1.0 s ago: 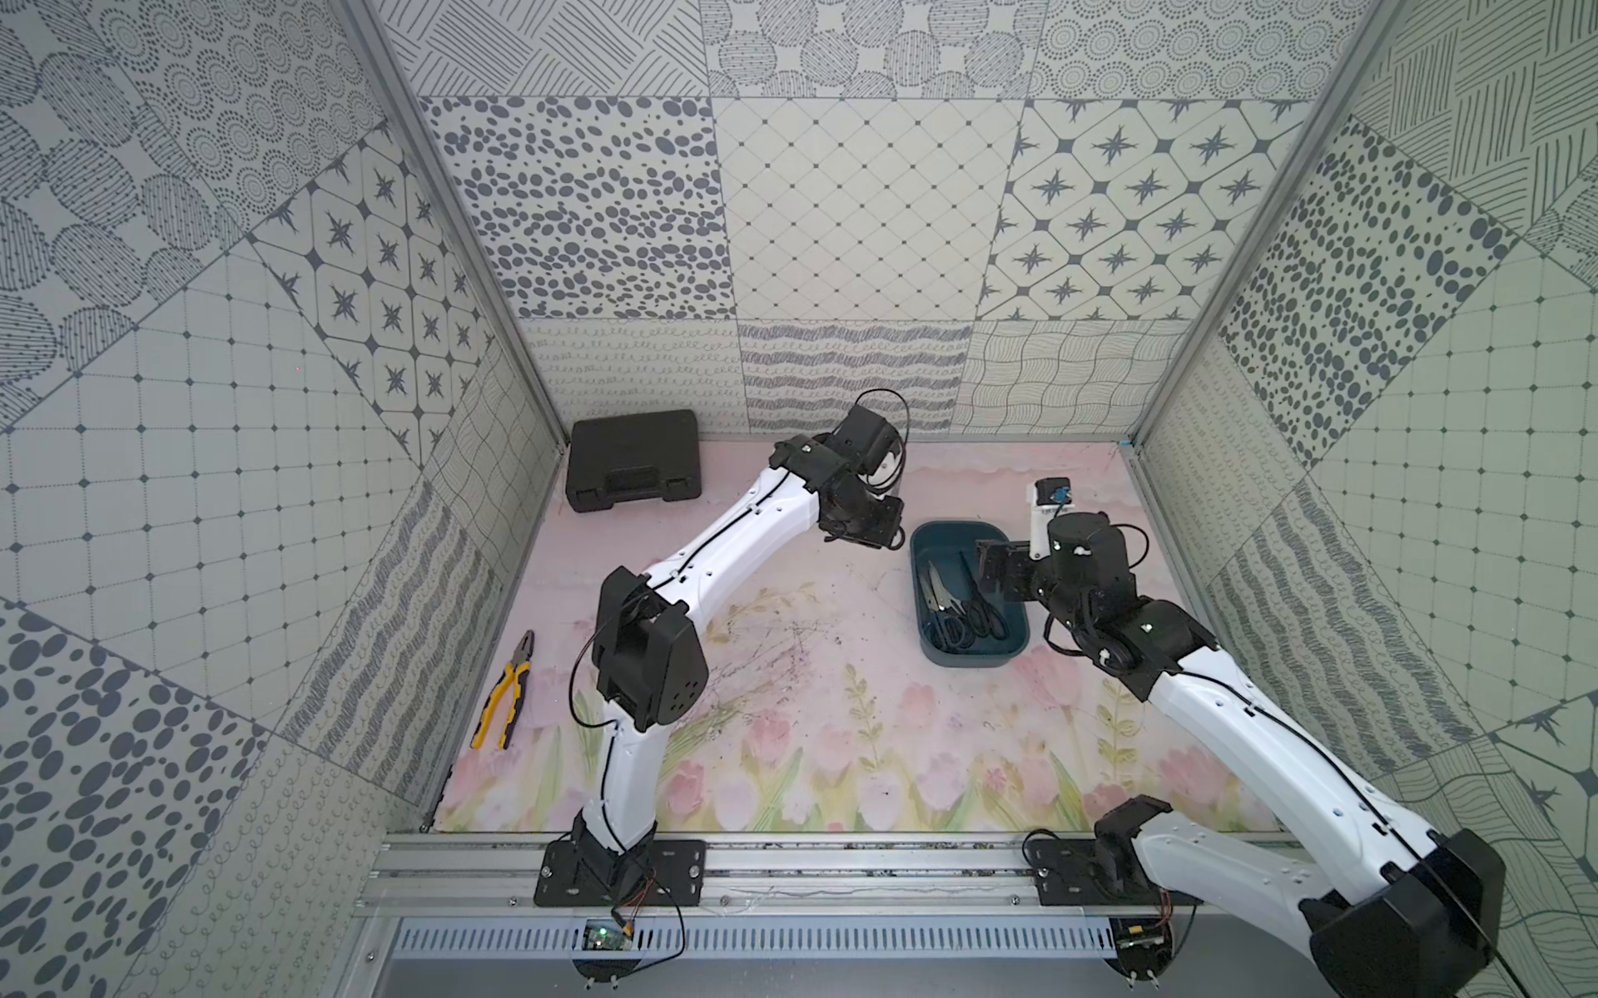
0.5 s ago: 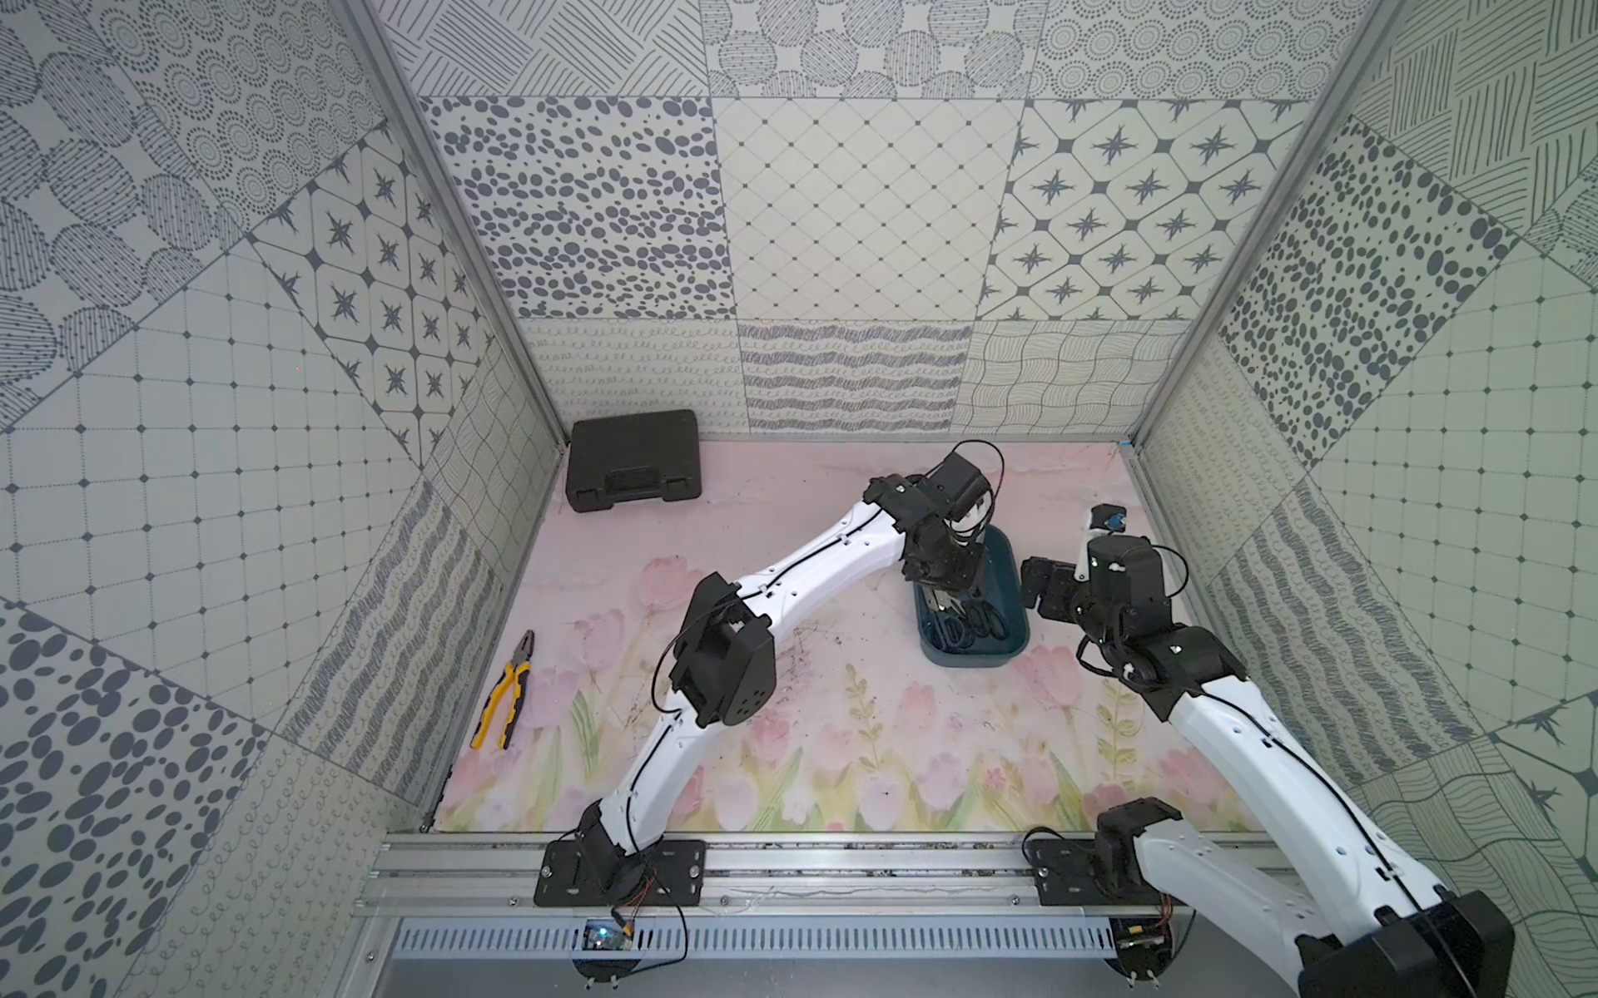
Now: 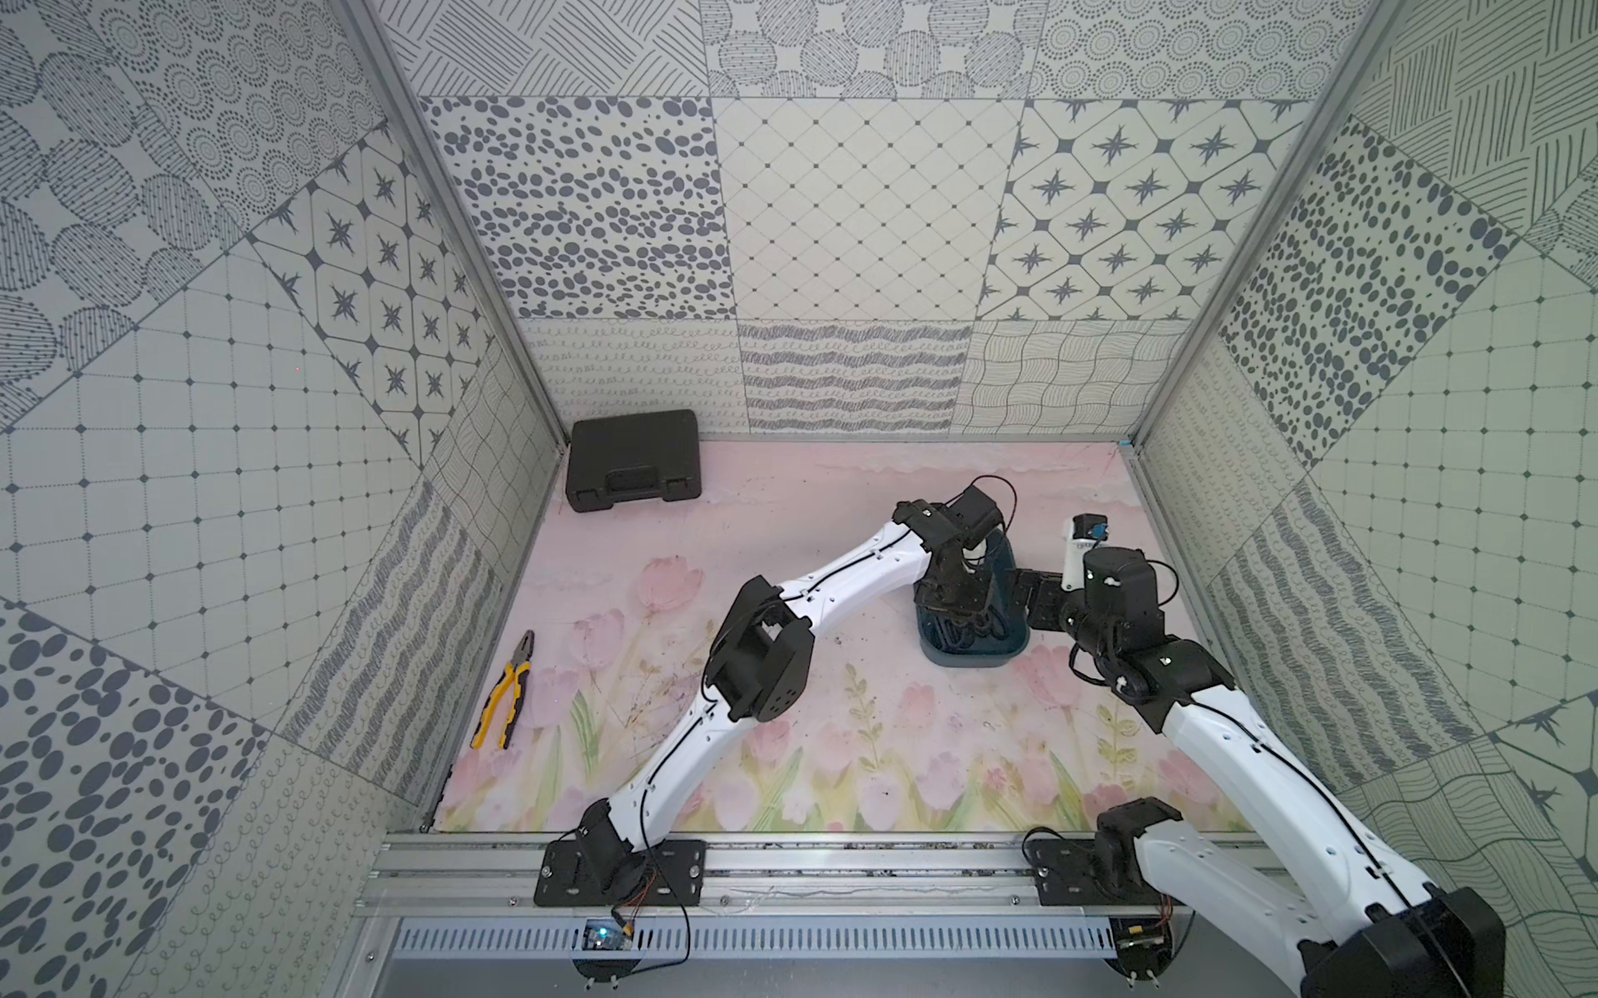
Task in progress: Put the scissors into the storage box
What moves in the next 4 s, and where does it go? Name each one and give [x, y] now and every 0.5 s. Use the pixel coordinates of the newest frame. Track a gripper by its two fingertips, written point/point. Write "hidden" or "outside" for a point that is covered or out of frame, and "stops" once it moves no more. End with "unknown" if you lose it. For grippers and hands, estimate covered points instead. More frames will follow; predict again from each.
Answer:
left gripper: [954, 609]/[966, 604] [955, 600]/[991, 591] [895, 582]/[941, 572] [730, 580]/[795, 581] [621, 633]/[700, 628] [618, 626]/[692, 624] [642, 608]/[711, 611] [643, 582]/[712, 585] [639, 571]/[709, 574]

